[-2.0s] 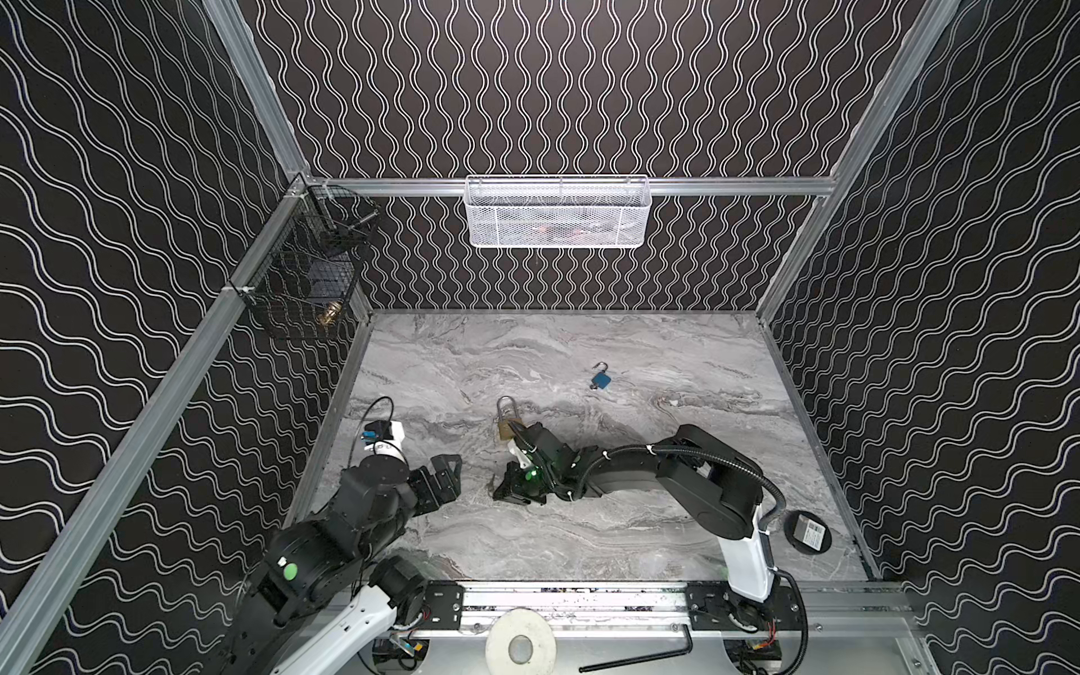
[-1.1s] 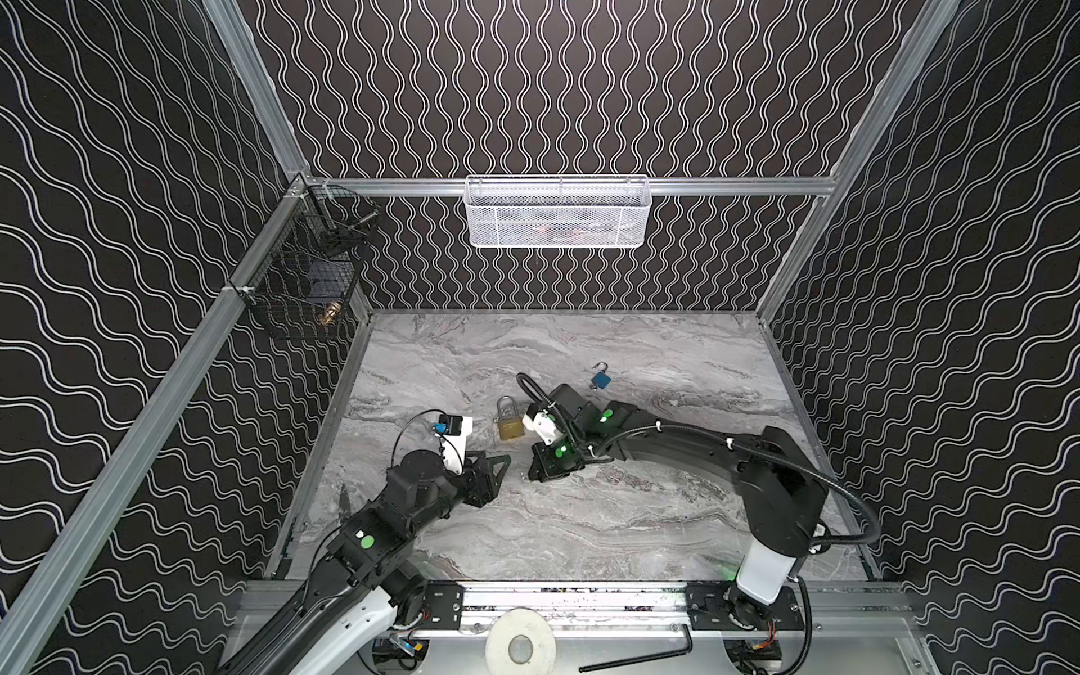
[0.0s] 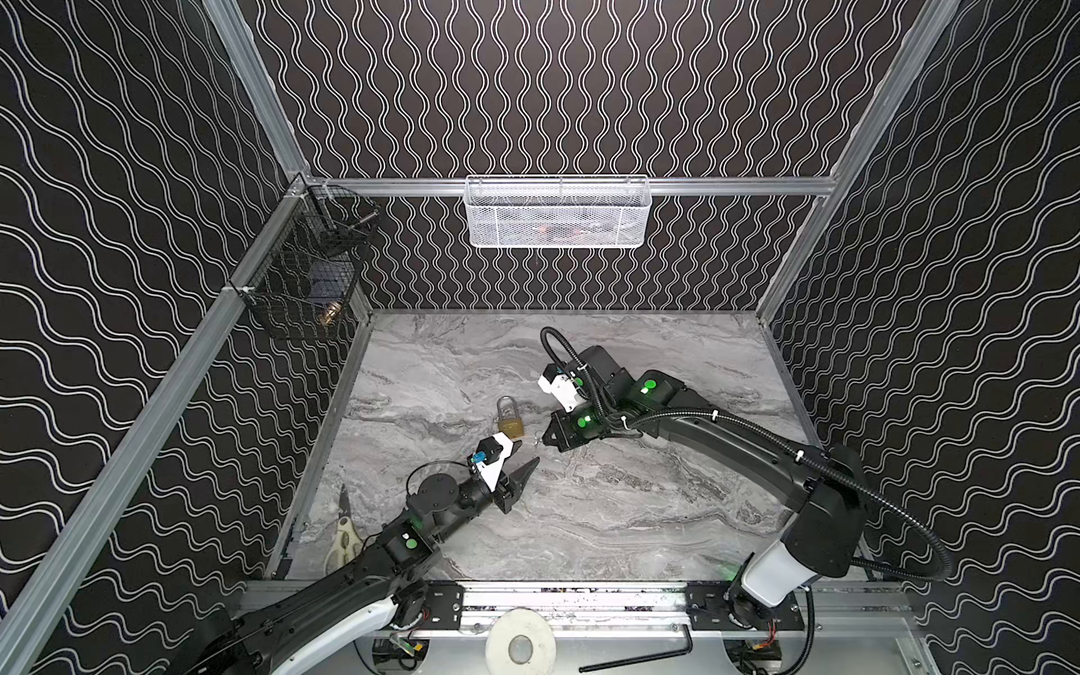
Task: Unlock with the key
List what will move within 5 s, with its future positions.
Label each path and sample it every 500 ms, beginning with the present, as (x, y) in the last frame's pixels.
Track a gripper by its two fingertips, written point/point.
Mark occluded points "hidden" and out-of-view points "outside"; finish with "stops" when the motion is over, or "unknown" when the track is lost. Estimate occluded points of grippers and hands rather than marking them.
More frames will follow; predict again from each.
robot's left gripper: (523, 444)/(539, 459) (528, 440)/(542, 453) (535, 438)/(541, 444) (539, 441)/(540, 442) (538, 440)/(542, 444) (537, 447)/(537, 447) (539, 428)/(539, 428) (528, 433)/(528, 433) (563, 426)/(563, 426) (560, 421)/(560, 421) (557, 419)/(557, 419)
robot's right gripper: (544, 440)/(544, 440) (543, 439)/(543, 439) (542, 440)/(543, 440) (543, 439)/(543, 439) (542, 437)/(542, 437) (548, 444)/(548, 444) (577, 452)/(594, 446) (590, 418)/(607, 413) (576, 411)/(584, 404) (564, 423)/(569, 415) (559, 431)/(561, 426)

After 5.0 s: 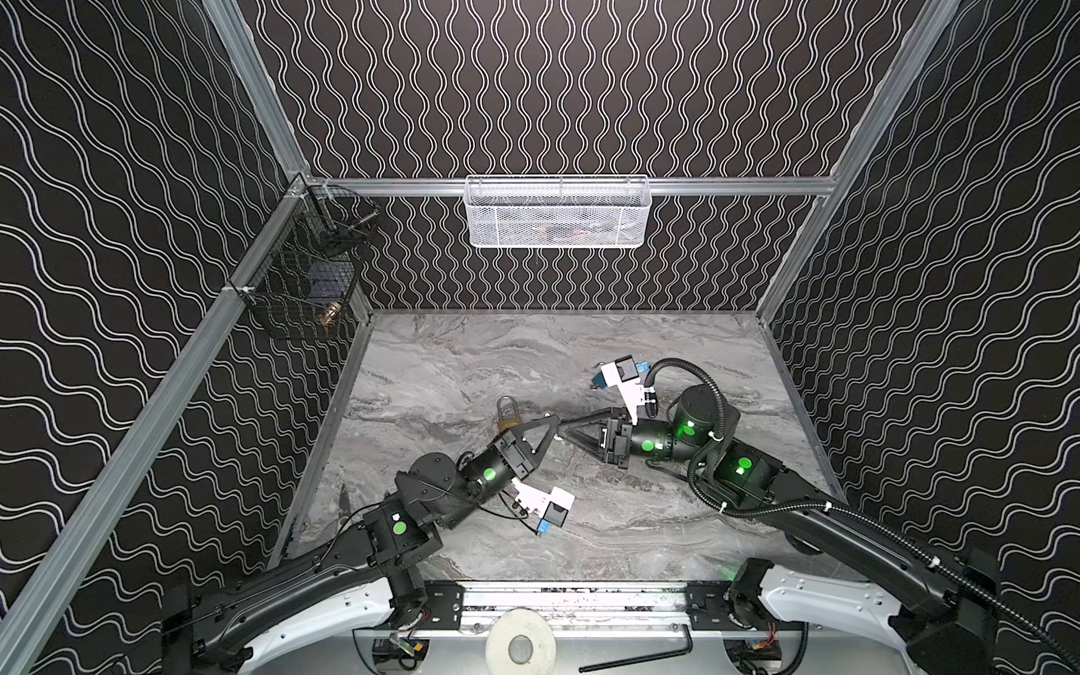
small silver key: (559, 432) (556, 429) (556, 427) (557, 424) (575, 410) (603, 417) (604, 430) (602, 432) (601, 434) (604, 435) (611, 439)
robot's left gripper: (557, 419)/(557, 419) (555, 417)/(554, 417) (557, 415)/(557, 415) (554, 420)/(553, 423) (486, 368)/(522, 405) (481, 368)/(532, 376) (497, 435)/(531, 420) (499, 436)/(524, 426) (501, 434)/(525, 426) (502, 437)/(523, 431) (498, 442)/(524, 435)
robot's right gripper: (559, 431)/(561, 426) (556, 433)/(557, 428) (555, 434)/(555, 431) (556, 435)/(556, 434) (575, 411)/(576, 411) (604, 422)/(605, 421) (604, 441)/(605, 440) (603, 443)/(604, 442) (602, 444)/(603, 443) (602, 445)/(602, 444) (614, 447)/(615, 446)

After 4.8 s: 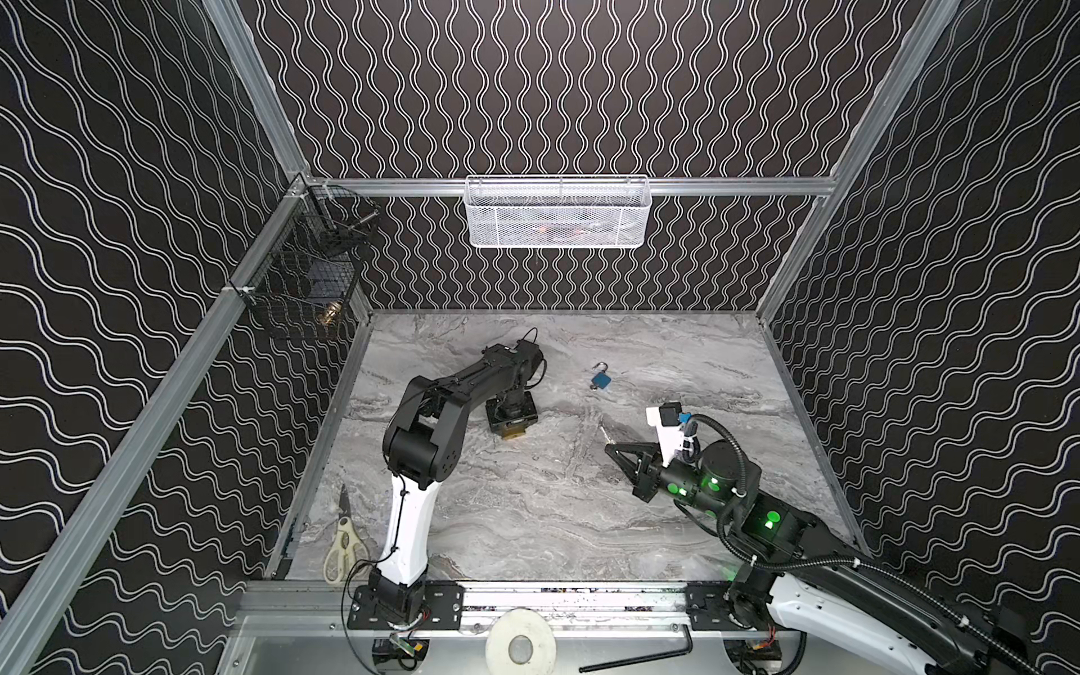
small silver key: (606, 435) (618, 442) (612, 441) (610, 440) (609, 440) (606, 440) (593, 442) (575, 446) (557, 449) (547, 447) (543, 443)
robot's left gripper: (500, 439)/(524, 434) (497, 443)/(524, 436) (501, 439)/(522, 433) (498, 444)/(523, 437) (497, 444)/(528, 437) (499, 445)/(522, 439) (501, 454)/(521, 446) (517, 435)/(531, 420) stops
robot's right gripper: (607, 447)/(608, 446) (618, 448)/(619, 447) (615, 450)/(616, 449) (609, 450)/(610, 450) (610, 450)/(611, 449) (607, 451)/(608, 450) (600, 459)/(600, 459) (579, 462)/(579, 462) (559, 459)/(560, 459) (551, 453)/(552, 453) (547, 453)/(548, 453)

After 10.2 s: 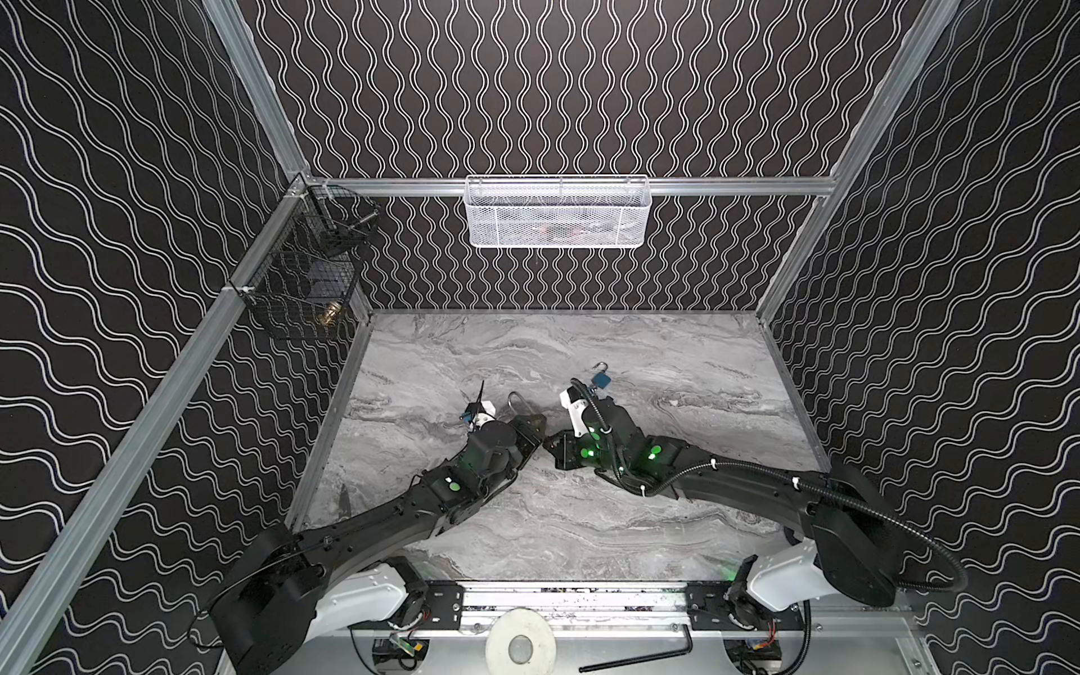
brass padlock: (528, 413) (540, 413) (545, 405) (552, 400) (554, 398) (552, 398) (555, 395) stops
robot's left gripper: (534, 435)/(545, 419) (544, 437)/(558, 419) (530, 440)/(550, 418) (534, 407)/(548, 411) (536, 412)/(550, 421) (548, 405)/(555, 414) (561, 407)/(562, 410) (566, 401)/(567, 403) (570, 408)/(570, 410) (571, 412)/(571, 414) (566, 406)/(567, 407)
robot's right gripper: (545, 442)/(546, 442) (553, 444)/(554, 444) (560, 435)/(561, 434) (567, 434)/(568, 433) (567, 431)/(567, 431) (565, 431)/(565, 430) (566, 428)/(567, 427) (568, 422)/(568, 421) (573, 425)/(573, 425) (575, 428)/(576, 424) (580, 431)/(593, 418)

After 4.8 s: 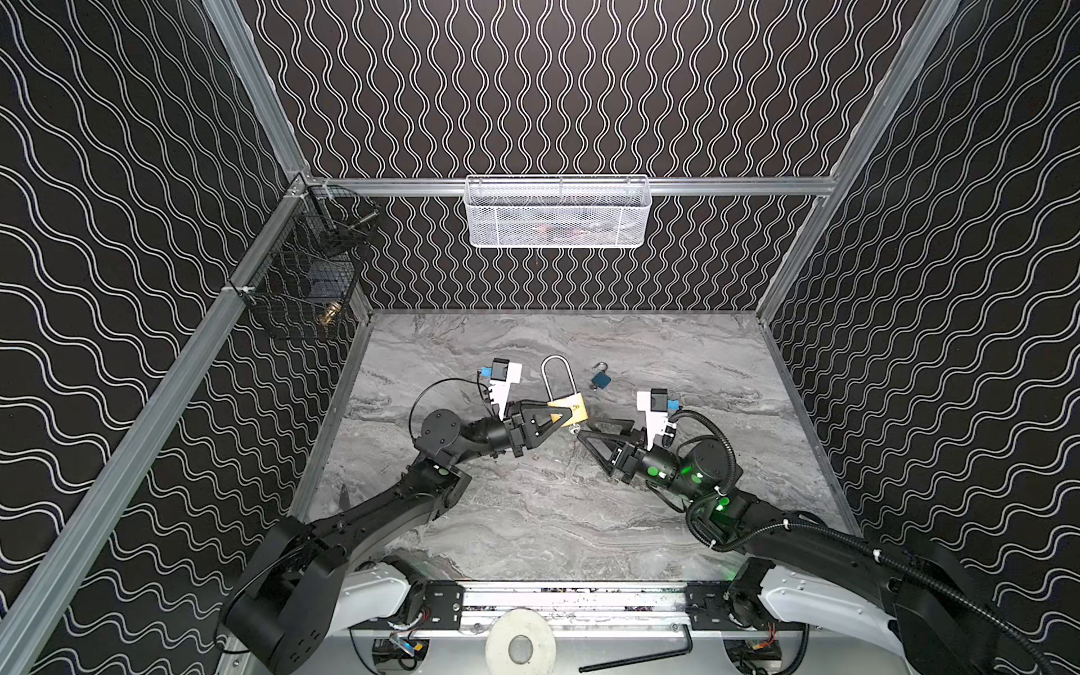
brass padlock: (564, 393) (554, 396) (545, 399) (535, 402) (535, 402) (534, 401) (533, 400) (532, 399) (537, 402) (545, 409) (553, 420)
small silver key: (574, 430) hidden hidden hidden hidden hidden hidden hidden hidden (553, 449) (556, 457)
robot's left gripper: (569, 408)/(569, 410) (552, 405)/(555, 405) (541, 416)/(544, 414) (541, 416)/(544, 415) (541, 416)/(545, 414) (541, 416)/(544, 414) (541, 416)/(544, 414) (541, 414)/(544, 413) (543, 413)/(545, 413) (545, 421)/(548, 422) (555, 441)/(558, 443)
robot's right gripper: (581, 433)/(588, 420) (577, 432)/(597, 420) (547, 440)/(567, 425) (543, 439)/(558, 428) (543, 436)/(553, 428) (544, 434)/(550, 429) (545, 434)/(549, 430) (547, 432)/(548, 430) (545, 432)/(553, 426) (573, 427)/(593, 413) (572, 410)/(584, 394)

